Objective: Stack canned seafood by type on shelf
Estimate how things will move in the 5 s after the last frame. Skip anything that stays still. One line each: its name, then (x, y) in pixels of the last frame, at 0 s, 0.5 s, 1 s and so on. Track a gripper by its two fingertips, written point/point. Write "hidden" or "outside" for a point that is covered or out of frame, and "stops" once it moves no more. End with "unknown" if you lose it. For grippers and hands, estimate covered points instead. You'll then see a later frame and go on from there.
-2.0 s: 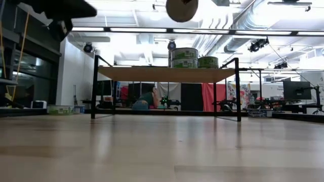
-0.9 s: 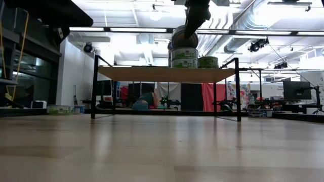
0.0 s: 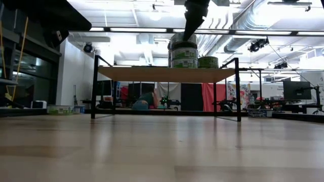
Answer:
blue-labelled tuna can: hidden hidden hidden hidden hidden hidden (91, 119) (91, 119) (75, 110) (59, 101) (63, 99)
robot's left gripper: (88, 15)/(88, 15) outside outside outside outside (126, 61)/(126, 61) (52, 55)/(52, 55) (61, 89)/(61, 89) (52, 100)/(52, 100) (57, 92)/(57, 92) (40, 98)/(40, 98)
robot's right gripper: (184, 40)/(185, 36) (177, 16)/(180, 17) (192, 17)/(192, 32) (218, 70)/(218, 70) (236, 60)/(236, 60) (229, 37)/(229, 37) (153, 78)/(153, 78) (137, 130)/(137, 130) (107, 114)/(107, 114) (97, 80)/(97, 80) (98, 54)/(98, 54)

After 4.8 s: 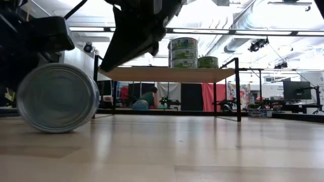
blue-labelled tuna can: (58, 98) (72, 99) (82, 100) (71, 100) (69, 100) (68, 100) (65, 105) (62, 111) (68, 117) (80, 119) (81, 119)
robot's left gripper: (51, 98)/(51, 98) (20, 95)/(20, 95) outside outside outside outside outside outside (23, 76)/(23, 76) (65, 88)/(65, 88) (57, 97)/(57, 97)
robot's right gripper: (104, 71)/(104, 71) (86, 35)/(92, 46) (89, 76)/(99, 80) (91, 68)/(91, 67) (86, 60)/(79, 59) (78, 76)/(71, 72) (97, 95)/(88, 93) (68, 75)/(77, 82) (89, 78)/(96, 82) (109, 107)/(109, 107) (109, 88)/(109, 88)

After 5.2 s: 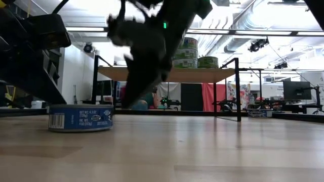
blue-labelled tuna can: (81, 118) (68, 109) (49, 98) (42, 98) (34, 97) (21, 96) (1, 95) (0, 94) (0, 93) (0, 93) (12, 94)
robot's left gripper: (55, 98)/(55, 98) (49, 100)/(49, 100) (31, 104)/(31, 104) (42, 102)/(42, 102) (26, 115)/(26, 115) outside outside (32, 105)/(32, 105) outside outside outside
robot's right gripper: (123, 107)/(123, 107) (106, 110)/(106, 110) (75, 70)/(75, 70) (57, 53)/(57, 53) (73, 57)/(74, 58) (61, 56)/(70, 67) (31, 86)/(44, 89) (13, 88)/(32, 89) (19, 89)/(38, 90) (18, 86)/(37, 87) (2, 79)/(24, 83)

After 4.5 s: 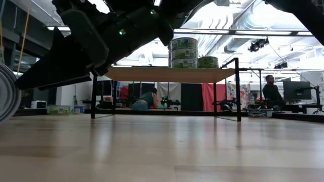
blue-labelled tuna can: (0, 93) (12, 94) (24, 96) (35, 97) (95, 64) (144, 40) (146, 56) (144, 57) (147, 56) (151, 57) (154, 58)
robot's left gripper: outside outside outside outside (22, 18)/(22, 18) outside outside outside outside outside outside
robot's right gripper: (18, 86)/(37, 87) (2, 79)/(24, 83) outside/(23, 80) (38, 101)/(45, 99) (118, 8)/(121, 6) (144, 43)/(146, 39) (147, 51)/(149, 44) (142, 52)/(145, 46) (134, 29)/(142, 29) (142, 40)/(151, 45) (146, 43)/(155, 45)

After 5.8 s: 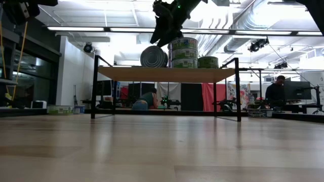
robot's left gripper: outside outside outside outside outside (58, 0)/(58, 0) (58, 3)/(58, 3) (58, 4)/(58, 4) (58, 5)/(58, 5) (60, 6)/(60, 6) (79, 54)/(79, 54)
robot's right gripper: (151, 43)/(156, 47) (150, 54)/(155, 58) (145, 42)/(147, 43) (152, 55)/(153, 51) (149, 60)/(150, 56) (146, 27)/(150, 26) (203, 25)/(203, 25) (205, 62)/(205, 62) (200, 62)/(200, 62) (197, 60)/(197, 60) (210, 33)/(210, 33)

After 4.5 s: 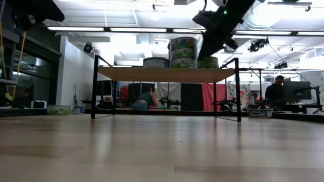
green-labelled seafood can: (61, 110) (61, 110) (61, 110) (61, 110) (68, 111) (68, 111) (57, 107) (59, 108) (64, 110) (64, 110) (60, 111)
robot's left gripper: (60, 6)/(60, 6) (79, 54)/(79, 54) (60, 76)/(60, 76) (48, 94)/(48, 94) (52, 101)/(52, 101) (51, 103)/(51, 103) (43, 110)/(43, 110) (61, 94)/(61, 94) (66, 92)/(66, 92) (63, 100)/(63, 100) (60, 105)/(60, 105)
robot's right gripper: (197, 60)/(197, 60) (210, 33)/(210, 33) (216, 41)/(216, 41) (216, 42)/(216, 42) (216, 42)/(216, 42) (215, 41)/(215, 41) (215, 41)/(215, 41) (214, 43)/(214, 43) stops

